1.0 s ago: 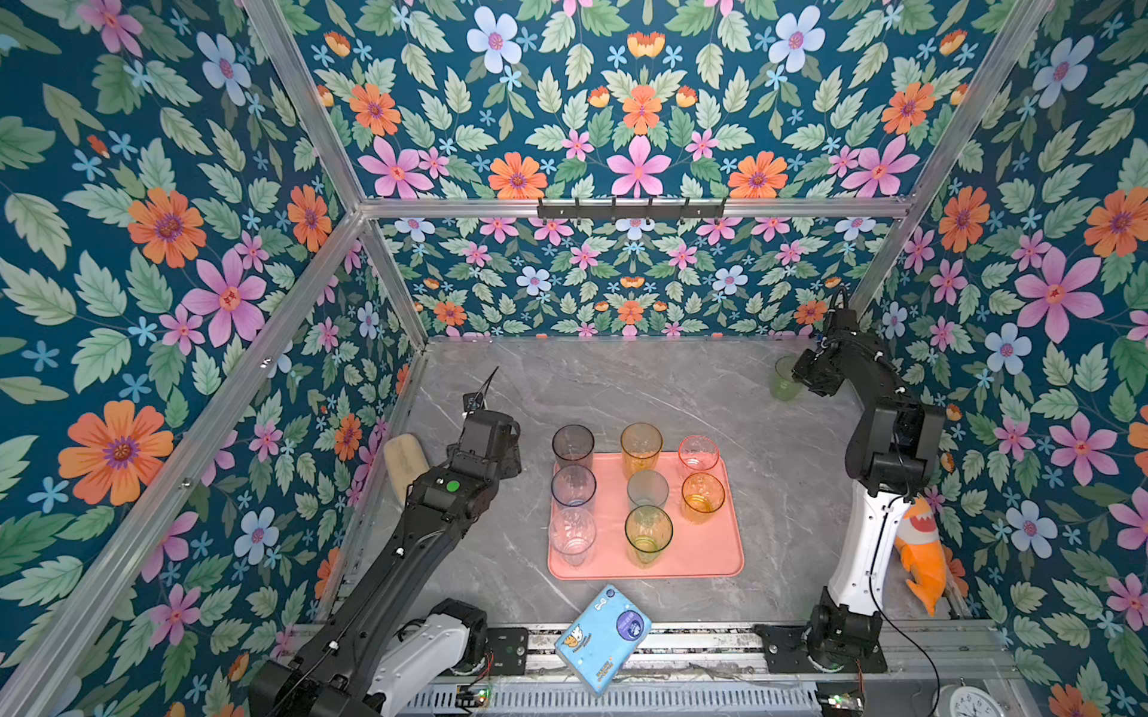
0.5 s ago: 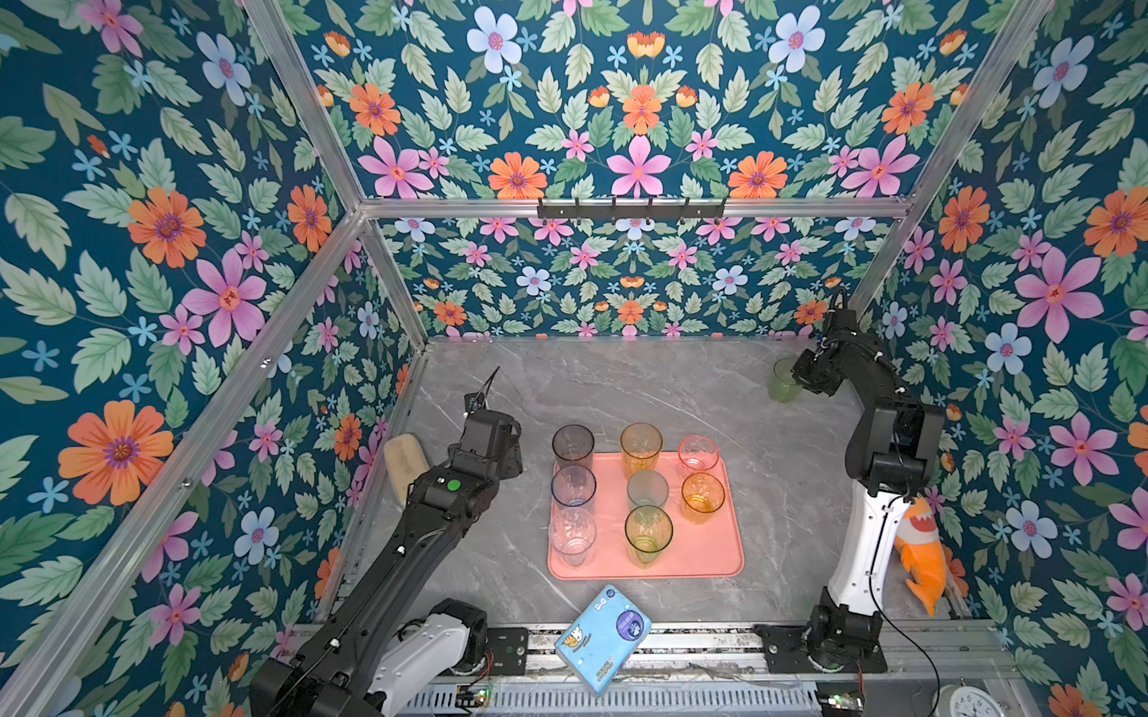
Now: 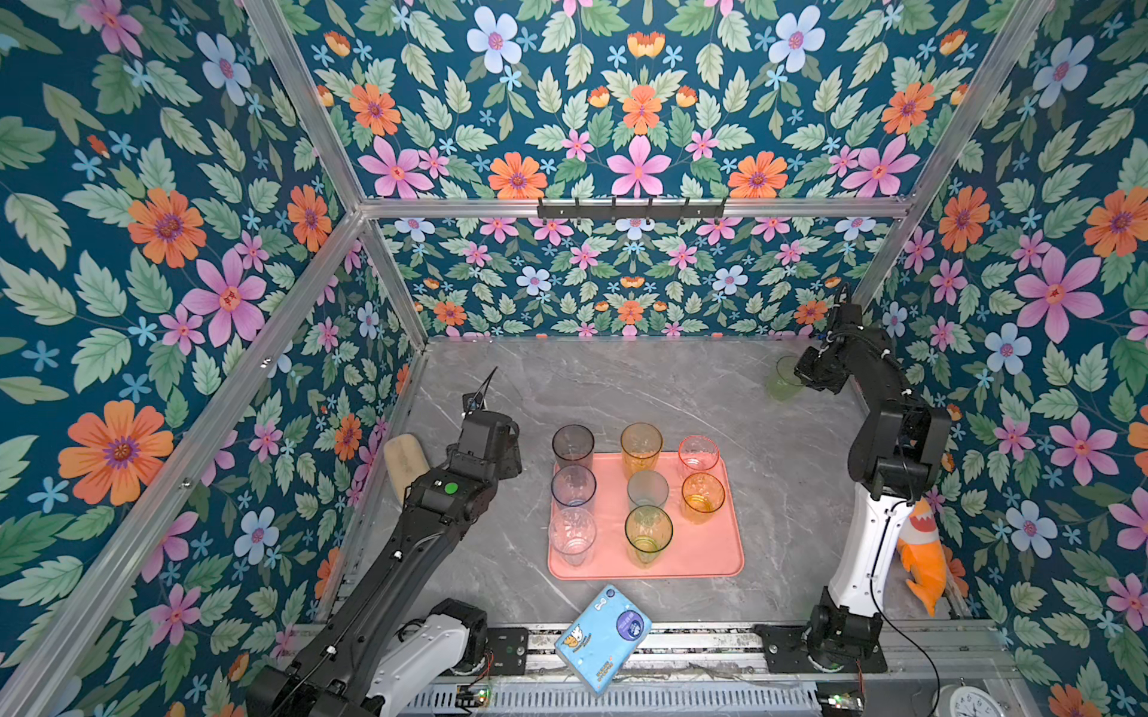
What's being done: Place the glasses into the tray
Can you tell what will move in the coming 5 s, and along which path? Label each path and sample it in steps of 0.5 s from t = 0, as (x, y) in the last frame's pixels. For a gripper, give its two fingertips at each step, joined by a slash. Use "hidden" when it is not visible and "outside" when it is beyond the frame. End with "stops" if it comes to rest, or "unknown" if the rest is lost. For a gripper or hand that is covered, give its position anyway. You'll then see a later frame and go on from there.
green translucent glass: (784, 376) (778, 387) (773, 407) (760, 437) (756, 472) (750, 501) (742, 520) (732, 536) (719, 538) stops
right gripper: (795, 371)/(802, 380) (789, 381)/(796, 390) (782, 402)/(789, 410) (769, 431)/(776, 440) (762, 468)/(771, 478) (756, 497)/(765, 508) (748, 517)/(757, 527) (739, 532)/(748, 543) (726, 536)/(735, 547) stops

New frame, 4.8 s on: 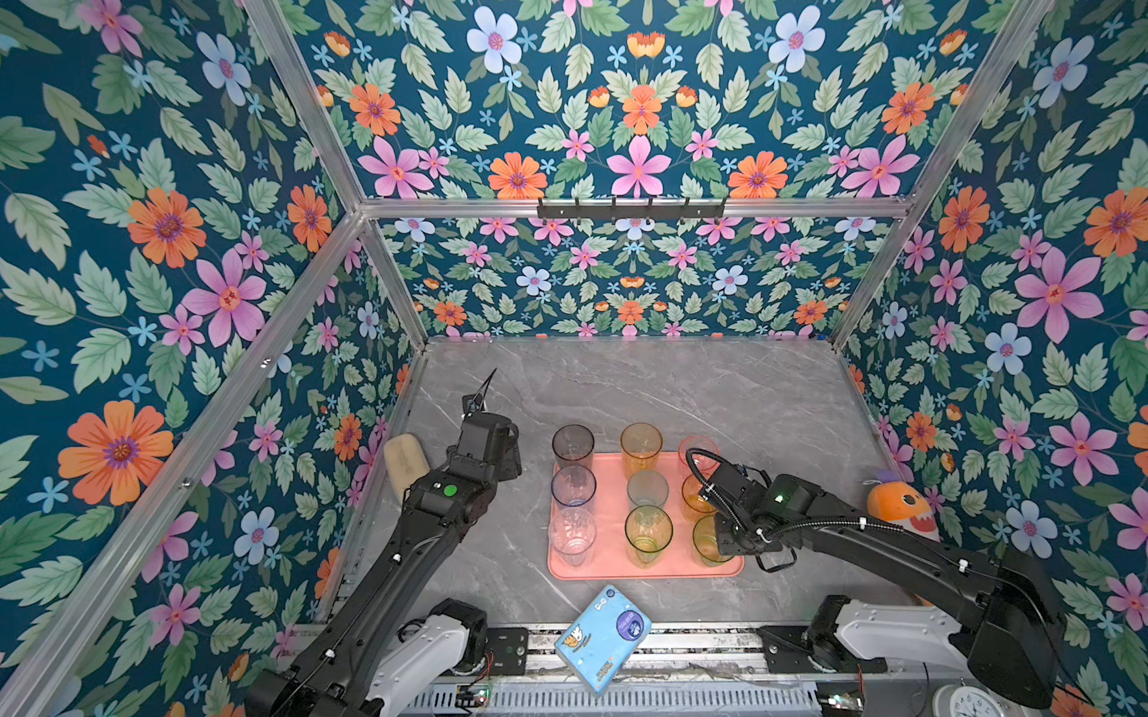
left gripper: (499, 462)/(515, 466) (499, 462)/(515, 466) (497, 462)/(515, 466) (494, 456)/(516, 459) (485, 444)/(515, 447) (472, 441)/(507, 444) (456, 443)/(495, 446) (441, 446)/(483, 448) (442, 444)/(484, 441) (447, 440)/(489, 433) (448, 439)/(490, 430)
right gripper: (721, 536)/(730, 547) (719, 540)/(728, 550) (719, 534)/(730, 549) (726, 507)/(737, 529) (734, 455)/(749, 494) (746, 435)/(766, 473) (760, 438)/(787, 462) (774, 440)/(808, 450) stops

